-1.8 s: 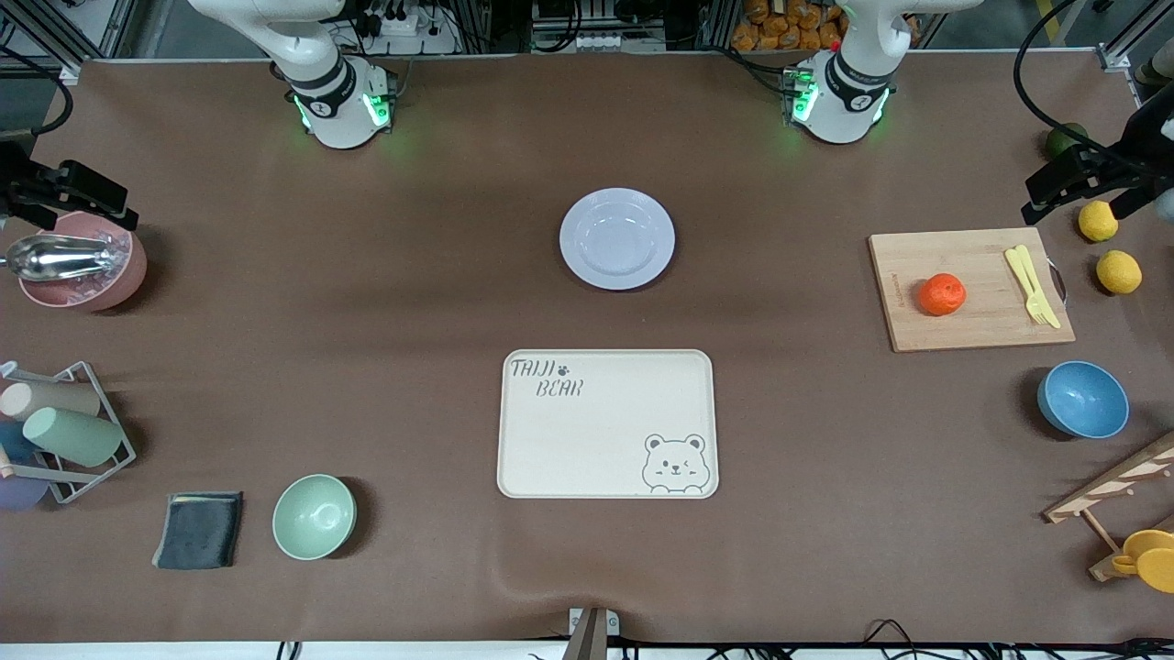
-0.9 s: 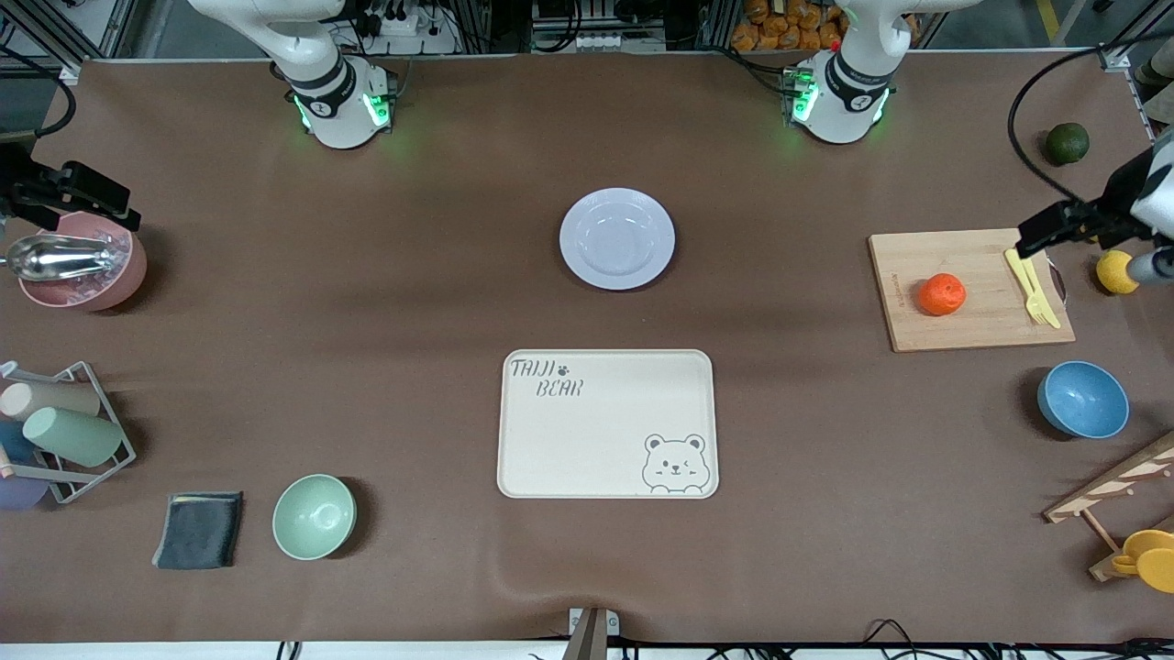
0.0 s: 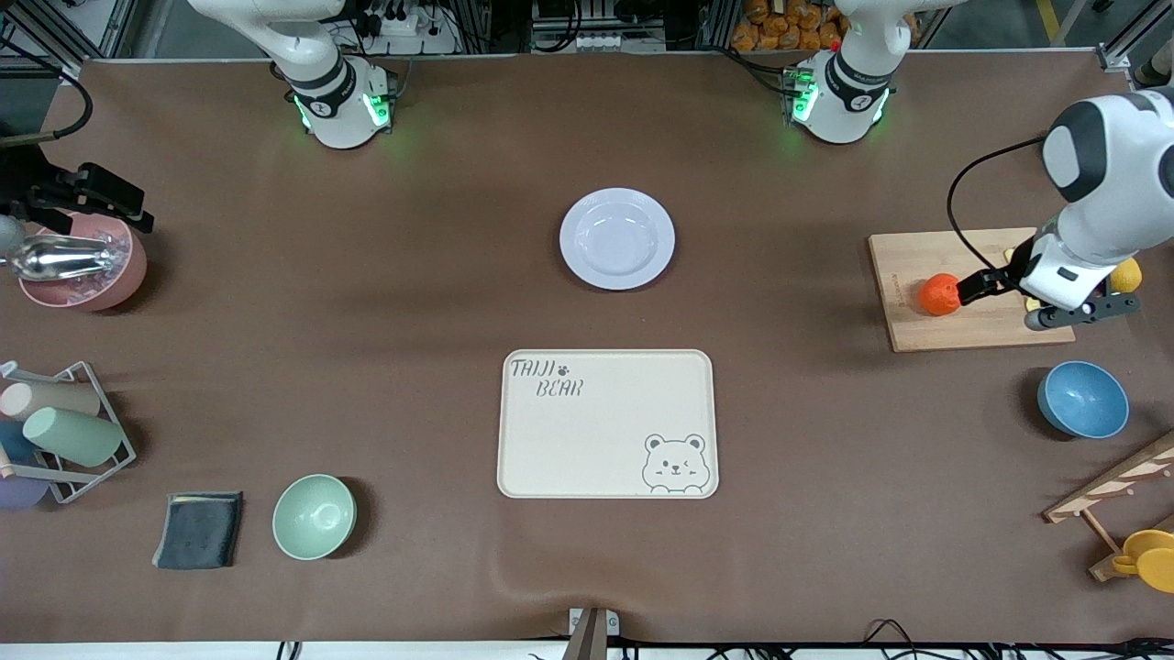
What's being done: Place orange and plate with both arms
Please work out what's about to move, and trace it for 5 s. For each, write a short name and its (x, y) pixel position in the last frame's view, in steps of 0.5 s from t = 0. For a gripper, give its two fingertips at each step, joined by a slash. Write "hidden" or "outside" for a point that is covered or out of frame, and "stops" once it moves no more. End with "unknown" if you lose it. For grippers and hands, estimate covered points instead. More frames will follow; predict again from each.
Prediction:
orange: (941, 293) (941, 293) (941, 293) (942, 293) (934, 308) (870, 326) hidden hidden hidden hidden (620, 238)
robot's left gripper: (965, 301)/(1020, 290) (944, 305)/(992, 294) (930, 306)/(978, 296) (924, 303)/(966, 294) (929, 311)/(964, 306) (848, 332)/(888, 334) (728, 312)/(766, 307) (626, 266)/(659, 254) (611, 245)/(642, 231) (602, 255)/(638, 234) (620, 281)/(660, 253)
robot's right gripper: (73, 227)/(148, 226) (76, 229)/(150, 227) (89, 233)/(163, 230) (95, 234)/(168, 231) (124, 246)/(194, 242) (166, 258)/(232, 250) (208, 275)/(269, 266) (221, 280)/(281, 270) (261, 281)/(314, 272) (321, 276)/(362, 268) (358, 270)/(390, 261)

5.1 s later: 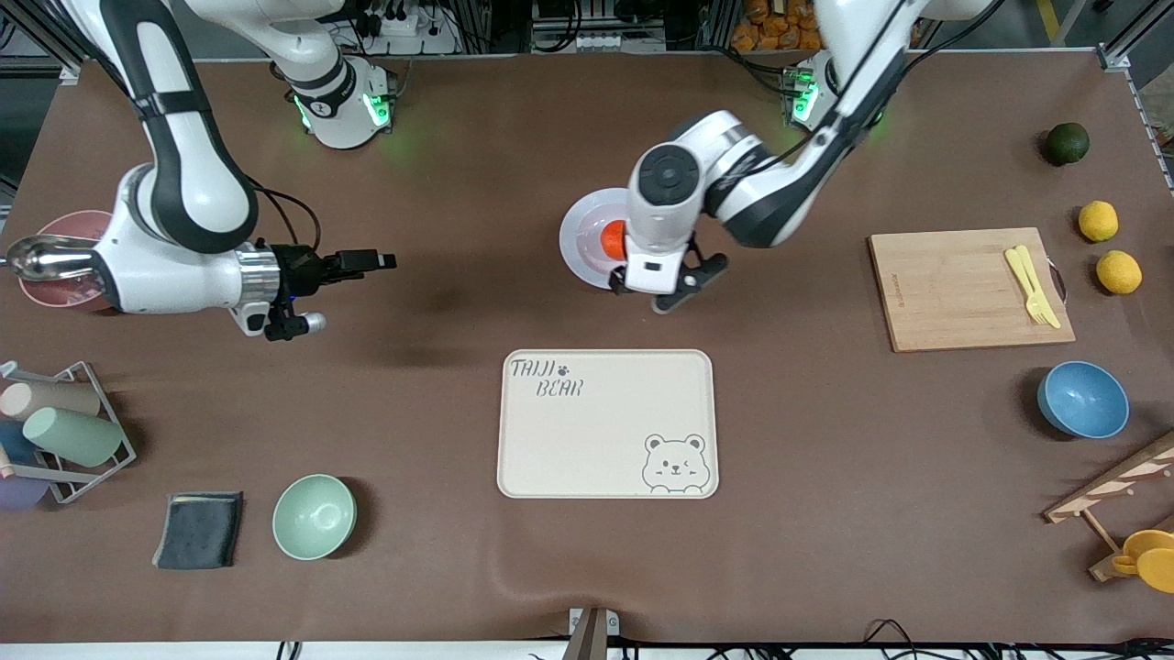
orange: (620, 238) (620, 238) (620, 238) (621, 238) (624, 238) (629, 244) (641, 268) (637, 321) (611, 378) (604, 403) (602, 412)
pale lavender plate: (616, 238) (616, 238) (616, 238) (617, 238) (620, 238) (627, 241) (644, 256) (643, 308) (613, 367) (601, 396) (596, 407)
robot's left gripper: (628, 287)/(669, 257) (743, 317)/(797, 286) (879, 304)/(949, 282) (1034, 247)/(1117, 238) (1020, 241)/(1103, 235) stops
robot's right gripper: (363, 271)/(394, 261) (435, 261)/(461, 252) (514, 244)/(540, 237) (544, 235)/(569, 229) (571, 235)/(596, 229) (592, 237)/(603, 234) (613, 246)/(615, 246) (608, 304)/(611, 303) (558, 385)/(561, 384) (550, 400)/(562, 396) (481, 425)/(518, 409)

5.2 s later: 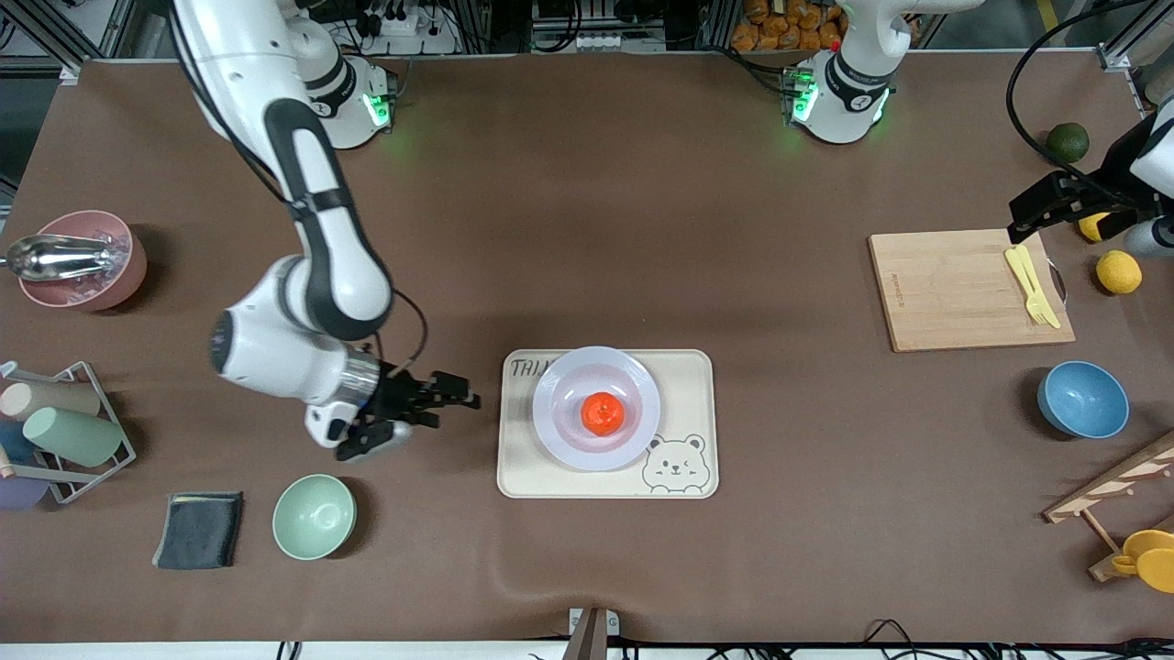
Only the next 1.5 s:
robot's right gripper: (441, 422)/(479, 404) (355, 402)/(397, 380) (244, 368)/(299, 341) (97, 262)/(170, 251)

